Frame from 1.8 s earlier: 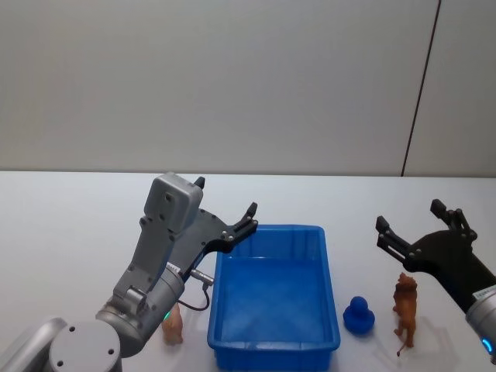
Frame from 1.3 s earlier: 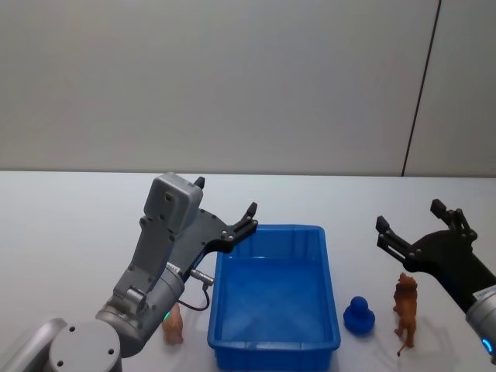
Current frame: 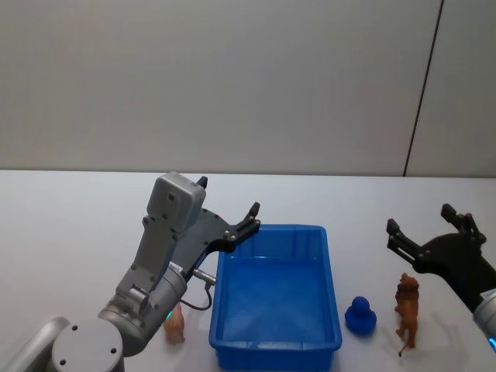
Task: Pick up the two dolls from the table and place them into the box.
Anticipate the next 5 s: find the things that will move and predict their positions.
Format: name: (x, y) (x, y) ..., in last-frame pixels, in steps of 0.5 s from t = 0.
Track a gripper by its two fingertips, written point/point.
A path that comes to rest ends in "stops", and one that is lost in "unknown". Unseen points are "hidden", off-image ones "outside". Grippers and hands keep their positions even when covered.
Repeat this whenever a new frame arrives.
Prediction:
brown toy lion: (405, 310) (405, 310) (405, 310) (405, 310) (405, 310) (404, 308) (399, 304) (394, 283) (382, 260) (336, 251) (270, 286)
robot's right gripper: (388, 228)/(439, 212) (403, 244)/(453, 232) (400, 267)/(449, 257) (387, 300)/(435, 290) (381, 317)/(429, 310) (380, 317)/(416, 313) (388, 311)/(404, 309) (392, 293)/(409, 292) (371, 266)/(388, 263) (329, 253)/(344, 249) (268, 261)/(292, 248)

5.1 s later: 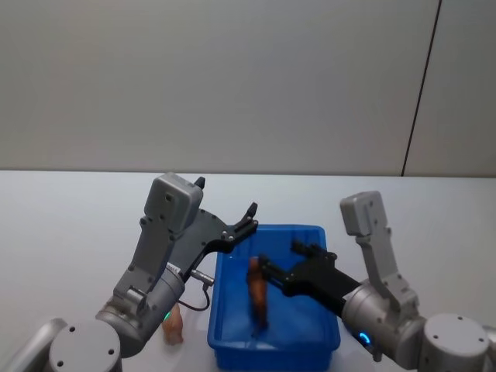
blue rubber duck: (359, 316) (359, 316) (359, 316) (359, 316) (359, 316) (359, 316) (362, 313) (357, 297) (337, 261) (306, 258) (285, 283)
robot's right gripper: (261, 262)/(290, 248) (276, 262)/(317, 244) (324, 270)/(368, 254) (347, 289)/(390, 275) (344, 304)/(385, 289) (339, 308)/(370, 296) (345, 307)/(358, 301) (344, 290)/(353, 286) (335, 245)/(342, 242) (295, 239)/(304, 234) (271, 254)/(298, 239)

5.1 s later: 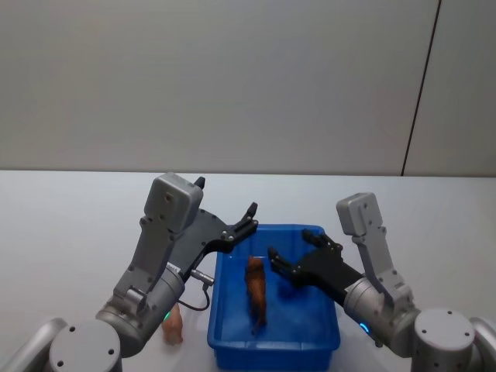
blue rubber duck: (289, 282) (305, 304) stops
pink toy pig: (171, 314) (171, 314) (171, 314) (171, 314) (171, 314) (171, 314) (171, 314) (169, 313) (172, 304) (182, 280) (192, 256)
robot's left gripper: (198, 175)/(248, 199) (198, 175)/(248, 199) (198, 175)/(248, 199) (195, 180)/(245, 203) (175, 206)/(225, 221) (160, 240)/(209, 249) (147, 279)/(195, 284) (139, 300)/(185, 304) (144, 304)/(170, 307) (153, 295)/(170, 296) (169, 262)/(187, 263)
robot's right gripper: (271, 254)/(301, 238) (303, 249)/(345, 232) (349, 252)/(395, 239) (364, 254)/(411, 242) (368, 254)/(416, 243) stops

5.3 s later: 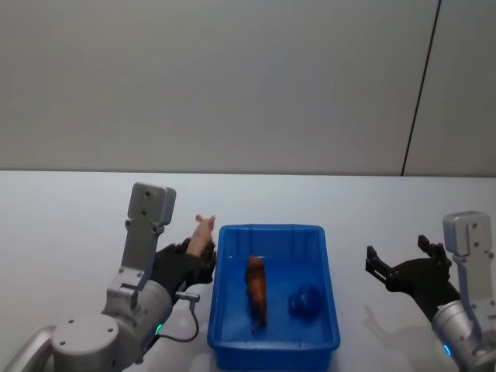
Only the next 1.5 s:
pink toy pig: (198, 242) (237, 220) (275, 307) (277, 314)
robot's left gripper: (189, 237)/(206, 240) (223, 215)/(239, 221) (259, 214)/(280, 226) (266, 216)/(305, 244)

